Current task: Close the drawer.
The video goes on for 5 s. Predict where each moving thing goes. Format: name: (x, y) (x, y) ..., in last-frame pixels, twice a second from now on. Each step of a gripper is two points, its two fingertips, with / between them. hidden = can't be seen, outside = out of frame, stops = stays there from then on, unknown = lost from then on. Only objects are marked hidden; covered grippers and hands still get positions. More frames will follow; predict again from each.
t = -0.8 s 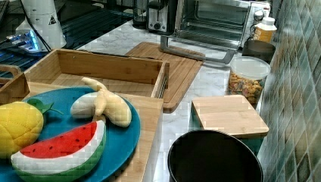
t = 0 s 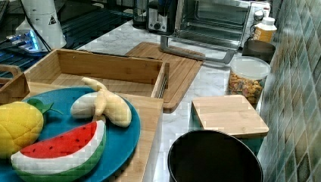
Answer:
wooden drawer: (99, 77) (99, 77) (99, 77) (99, 77) (99, 77) (99, 78) (97, 81) (95, 83) hidden hidden hidden
black robot gripper: outside outside (145, 44)/(147, 43) (140, 48)/(142, 47) (132, 54)/(134, 52) (125, 59)/(127, 57) (123, 61)/(125, 60) (120, 65)/(122, 63) (112, 74)/(114, 72) (104, 83)/(106, 81) (99, 89)/(101, 87)

